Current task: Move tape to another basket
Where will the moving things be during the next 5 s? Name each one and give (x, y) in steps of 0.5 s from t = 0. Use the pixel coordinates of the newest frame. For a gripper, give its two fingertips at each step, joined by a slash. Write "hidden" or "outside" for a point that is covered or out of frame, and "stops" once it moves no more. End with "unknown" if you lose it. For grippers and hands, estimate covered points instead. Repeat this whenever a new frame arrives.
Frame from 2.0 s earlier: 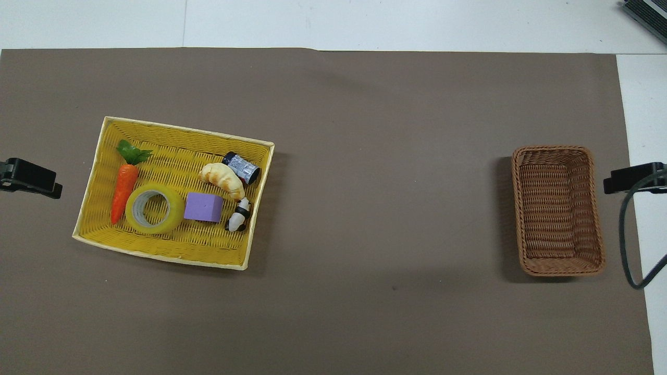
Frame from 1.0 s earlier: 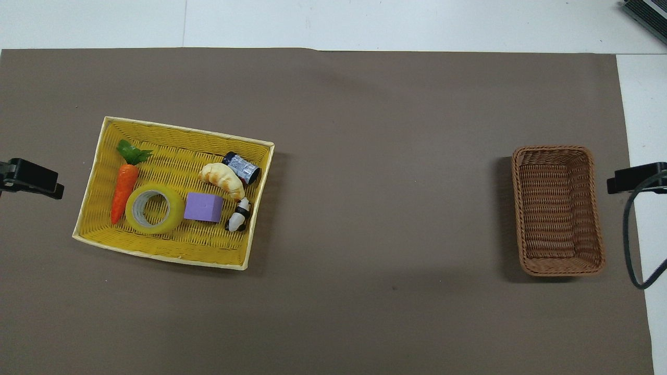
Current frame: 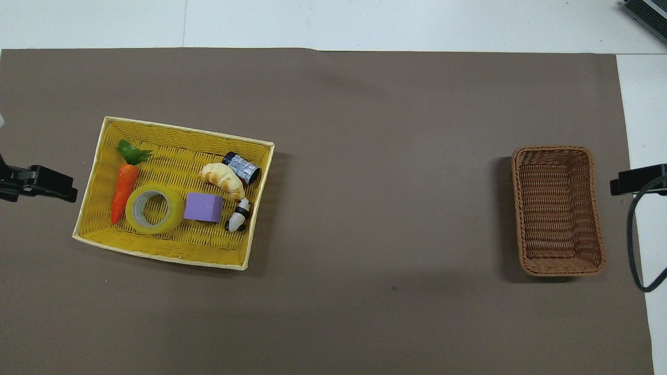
yellow tape roll: (154, 208) (154, 208) (154, 208) (154, 208) (153, 213) (144, 208) (129, 191) (175, 186) (246, 195) (329, 214) (385, 232)
robot's left gripper: (70, 195)/(15, 195) (98, 199)/(49, 199) (122, 206)/(78, 207) (141, 212)/(101, 213) (149, 222)/(127, 223) (133, 213)/(124, 214) (115, 195)/(105, 197) (161, 191)/(150, 193) (232, 200)/(222, 202) (321, 220)/(311, 222) (375, 237)/(364, 238)
robot's right gripper: outside/(616, 188) outside/(615, 188) outside/(615, 188) outside/(616, 188) outside/(616, 188) outside/(616, 188) outside/(608, 193) (595, 210)/(545, 205) (517, 225)/(478, 214) (447, 239)/(407, 227) (432, 244)/(396, 228)

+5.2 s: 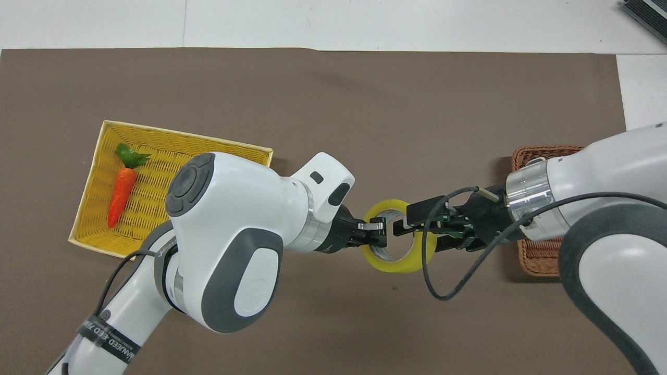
yellow tape roll: (399, 236) (410, 238) (425, 242) (446, 239) (501, 220) (544, 199) (550, 193) (552, 196) (550, 199) (552, 202) (554, 209)
robot's left gripper: (382, 239)/(372, 240) (393, 241)/(382, 243) (410, 221)/(382, 228) (353, 173)/(316, 194) (263, 154)/(227, 174) (174, 157)/(131, 165) (102, 169)/(51, 169) (64, 171)/(5, 170) (58, 172)/outside stops
robot's right gripper: (431, 245)/(396, 230) (425, 244)/(404, 237) (417, 243)/(417, 243) (420, 243)/(420, 243) (495, 222)/(495, 222) (530, 193)/(530, 193) (542, 195)/(542, 195) (543, 198)/(543, 198) (539, 200)/(539, 200) (547, 205)/(538, 205) (569, 194)/(541, 194)

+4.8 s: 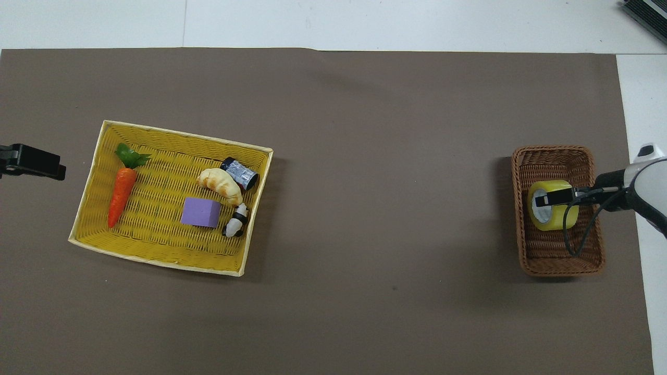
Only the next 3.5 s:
yellow tape roll: (553, 205) (555, 217) (557, 228) stops
robot's right gripper: (559, 201)/(537, 202) (587, 179)/(559, 181) (600, 177)/(558, 180) (606, 187)/(555, 179) outside/(608, 183) outside/(616, 193) outside/(642, 190) outside/(640, 193)

